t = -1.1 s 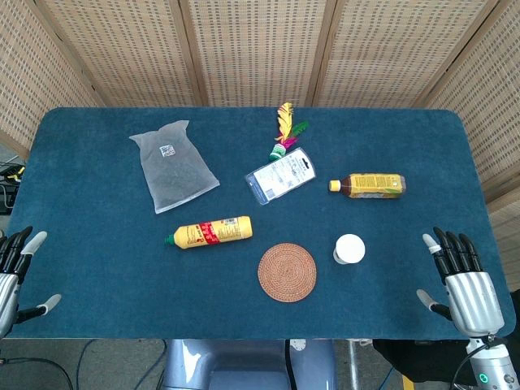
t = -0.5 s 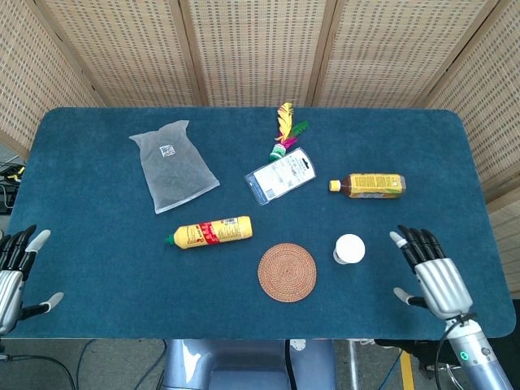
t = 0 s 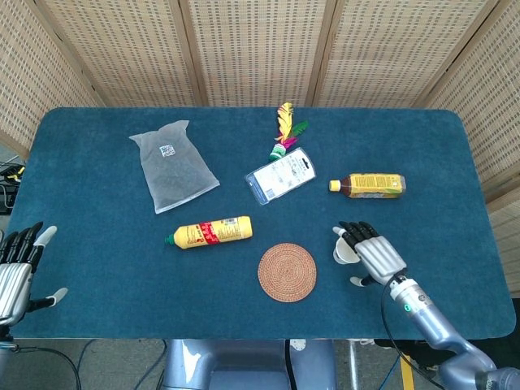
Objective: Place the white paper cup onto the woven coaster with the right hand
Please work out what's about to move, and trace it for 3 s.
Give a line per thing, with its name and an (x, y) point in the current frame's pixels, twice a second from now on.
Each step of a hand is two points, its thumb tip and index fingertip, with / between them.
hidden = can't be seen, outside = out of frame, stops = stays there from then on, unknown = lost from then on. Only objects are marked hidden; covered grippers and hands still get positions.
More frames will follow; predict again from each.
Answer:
white paper cup: (349, 249) (349, 249) (323, 255) (300, 262) (290, 268) stops
right robot hand: (352, 280)/(335, 229) (348, 266)/(335, 232) (324, 264)/(313, 241) (305, 272)/(285, 244) (300, 281)/(269, 242) (322, 276)/(291, 231) (392, 267)/(383, 215)

